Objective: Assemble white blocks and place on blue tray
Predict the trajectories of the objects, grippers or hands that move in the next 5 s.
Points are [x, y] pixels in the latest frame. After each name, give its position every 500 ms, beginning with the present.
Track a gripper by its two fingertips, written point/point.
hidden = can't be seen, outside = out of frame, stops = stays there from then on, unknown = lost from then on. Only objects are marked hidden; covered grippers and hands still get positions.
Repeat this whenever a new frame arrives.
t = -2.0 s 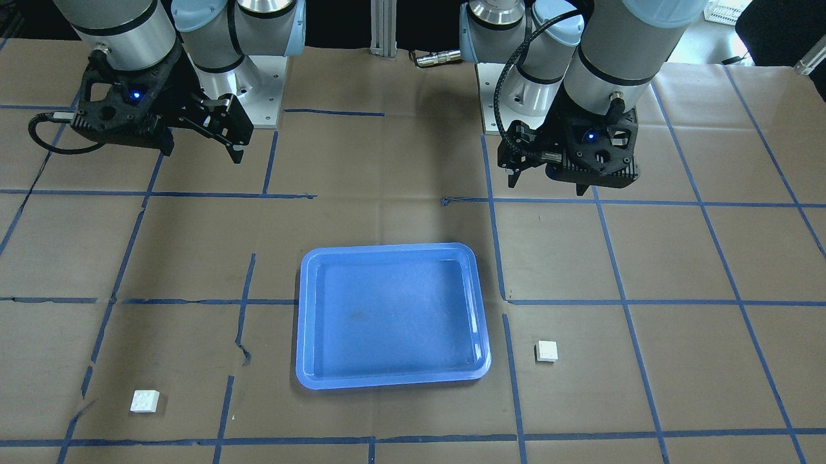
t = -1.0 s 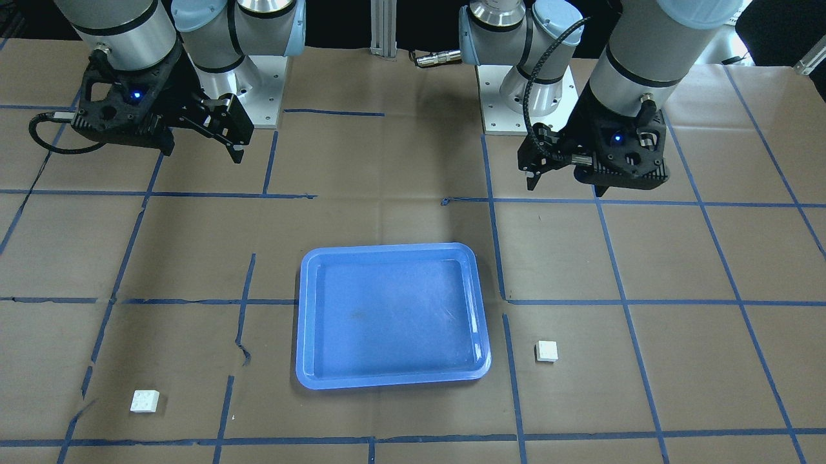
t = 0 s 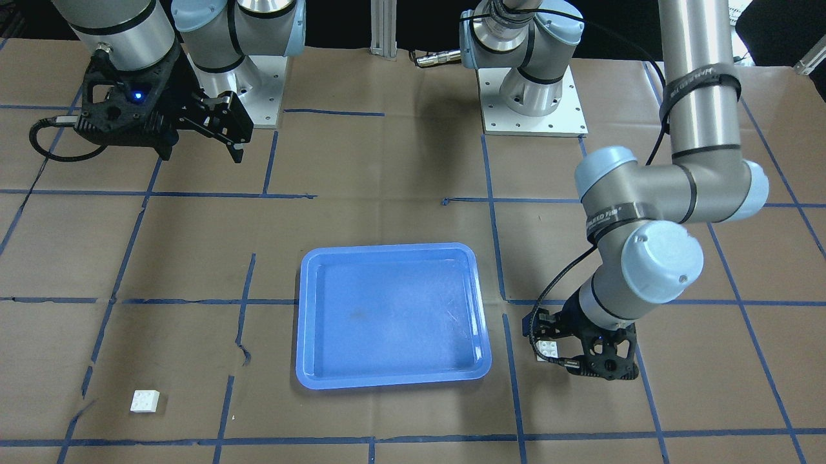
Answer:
white block: [547, 351] [547, 352] [549, 356] hidden hidden hidden [401, 302] stops
robot's left gripper: [582, 346]/[531, 341] [566, 354]/[522, 347] [556, 354]/[532, 350] [539, 356]/[520, 349] [466, 335]/[455, 318] [430, 314]/[426, 297] [402, 309]/[401, 293] [397, 318]/[395, 290] [415, 313]/[409, 266] [466, 251]/[448, 199] [513, 202]/[465, 162]
robot's right gripper: [237, 160]/[171, 161] [212, 167]/[145, 191] [142, 180]/[94, 229] [85, 218]/[63, 275] [86, 289]/[68, 348] [110, 347]/[93, 406] [135, 370]/[118, 426] [145, 371]/[131, 425] [146, 379]/[137, 418] [143, 390]/[138, 411] [129, 389]/[122, 412]

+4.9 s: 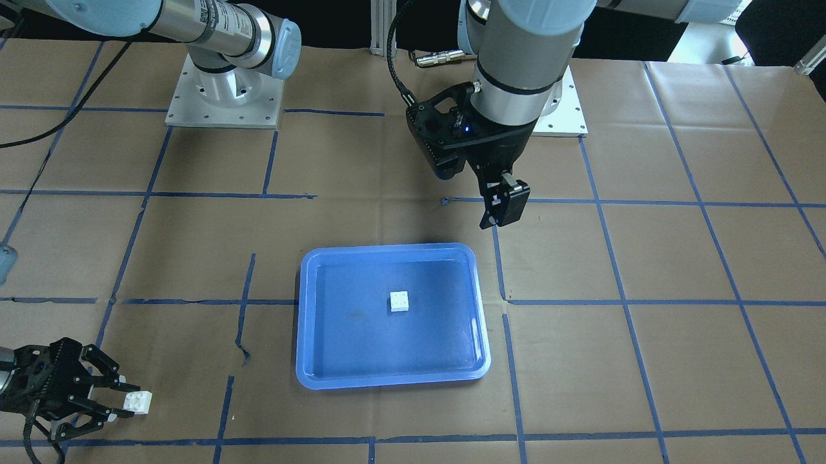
white block: [137, 402] [160, 380] [253, 359] [328, 339] [360, 320] [373, 309] [376, 305] [379, 303] stops
robot's left gripper: [501, 209]/[460, 165] [556, 188]/[496, 164] [595, 167]/[531, 160] [600, 163]/[538, 163] stops
robot's right gripper: [131, 392]/[124, 414] [163, 369]/[158, 391] [251, 341]/[249, 362] [341, 329]/[339, 348] [371, 307]/[369, 324] [373, 300]/[371, 316] [380, 295]/[378, 311] [378, 296]/[376, 311] [383, 292]/[381, 308] stops

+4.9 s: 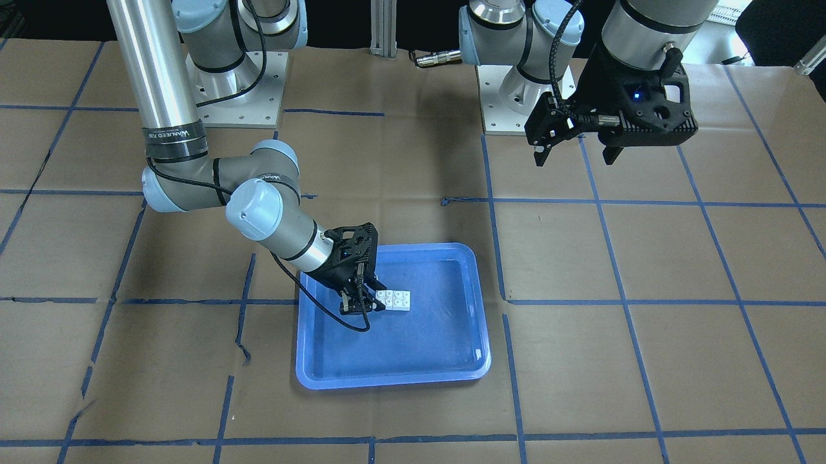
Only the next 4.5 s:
robot's right gripper: [383, 293]/[382, 308] [383, 292]/[382, 308] [383, 292]/[382, 308] [384, 289]/[383, 311] [385, 290]/[383, 312] [385, 289]/[382, 319] [377, 284]/[366, 328] [341, 267]/[313, 311] [273, 246]/[223, 282] [214, 196]/[149, 207]

